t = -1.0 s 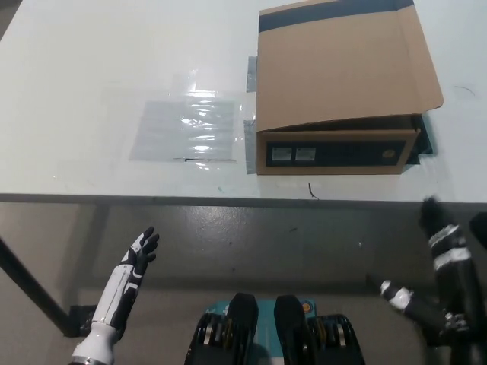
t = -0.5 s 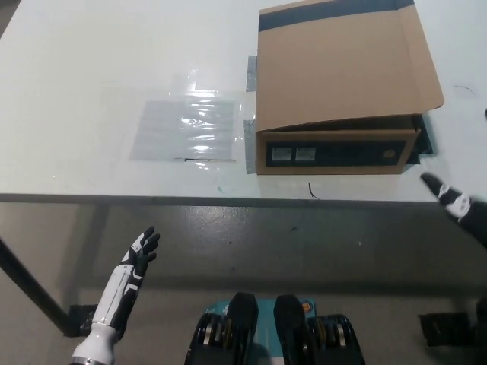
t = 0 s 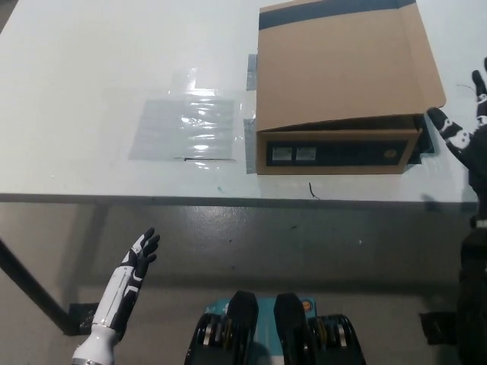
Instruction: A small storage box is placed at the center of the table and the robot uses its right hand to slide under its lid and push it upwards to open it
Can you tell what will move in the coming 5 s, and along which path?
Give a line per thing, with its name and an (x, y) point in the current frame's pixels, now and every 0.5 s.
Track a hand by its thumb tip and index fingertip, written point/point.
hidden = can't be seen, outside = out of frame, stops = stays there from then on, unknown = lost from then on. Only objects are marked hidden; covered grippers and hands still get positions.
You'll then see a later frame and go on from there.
brown cardboard box lid: (345, 62) (345, 62) (345, 62) (345, 62) (341, 64) (339, 66) (340, 63) (341, 61) (341, 55) (341, 44) (340, 45)
right robot hand: (429, 110)/(485, 55) (417, 105)/(485, 58) (429, 101)/(485, 61) (429, 94)/(478, 56) (427, 96)/(482, 59) (425, 100)/(480, 66) (427, 98)/(484, 62) (423, 100)/(479, 66) (417, 88)/(472, 50) (405, 73)/(462, 29) (369, 86)/(421, 50)

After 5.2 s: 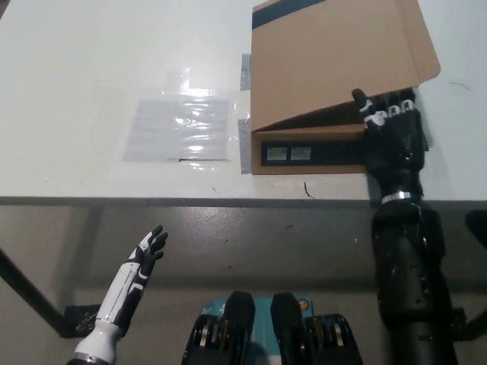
brown cardboard box lid: (340, 46) (314, 30) (183, 34) (186, 97) (174, 44) (186, 35) (169, 52) (175, 53) (171, 56) stops
right robot hand: (355, 90)/(405, 58) (289, 65)/(342, 32) (195, 109)/(237, 46) (146, 192)/(167, 113) (151, 160)/(170, 65) (162, 136)/(192, 6) (196, 197)/(234, 21) (325, 308)/(377, 99) (441, 328)/(483, 203) (403, 303)/(462, 214) (380, 306)/(434, 229)

